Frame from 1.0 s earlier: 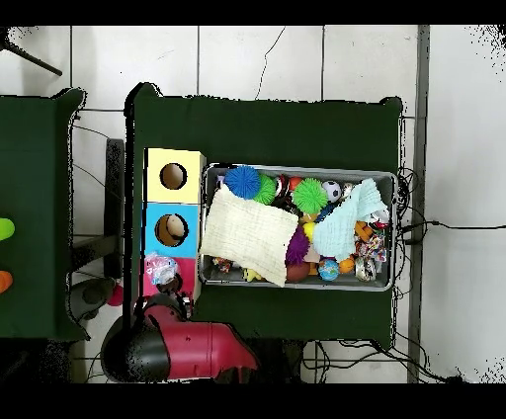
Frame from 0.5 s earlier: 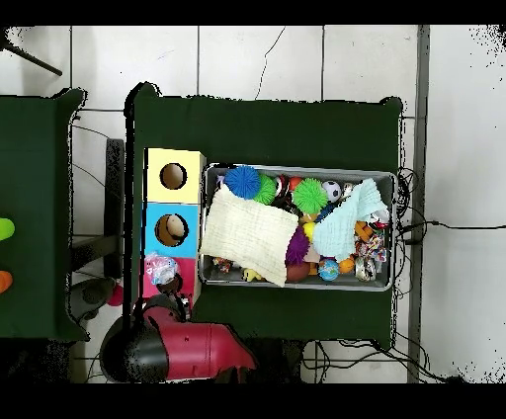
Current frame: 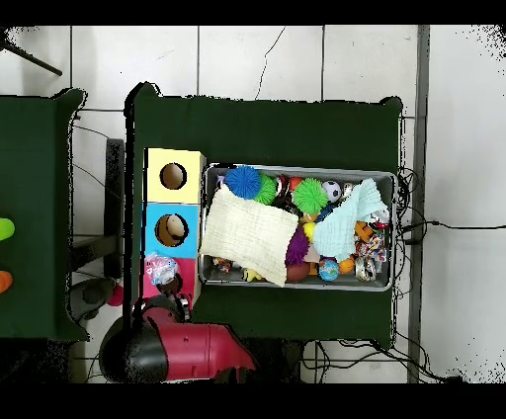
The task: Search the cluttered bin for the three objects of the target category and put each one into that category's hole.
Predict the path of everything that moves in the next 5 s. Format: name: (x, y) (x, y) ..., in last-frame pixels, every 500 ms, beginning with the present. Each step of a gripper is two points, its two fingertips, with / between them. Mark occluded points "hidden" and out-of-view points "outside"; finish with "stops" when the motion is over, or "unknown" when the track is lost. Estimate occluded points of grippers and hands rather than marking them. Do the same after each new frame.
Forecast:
gripper: (173, 291)/(173, 291) (168, 293)/(168, 293) (160, 296)/(161, 296) (150, 295)/(168, 293) (153, 295)/(170, 293) (159, 291)/(175, 289) (159, 291)/(176, 289) (156, 291)/(172, 289) (151, 293)/(167, 291) (152, 293)/(168, 291) (159, 291)/(176, 289)

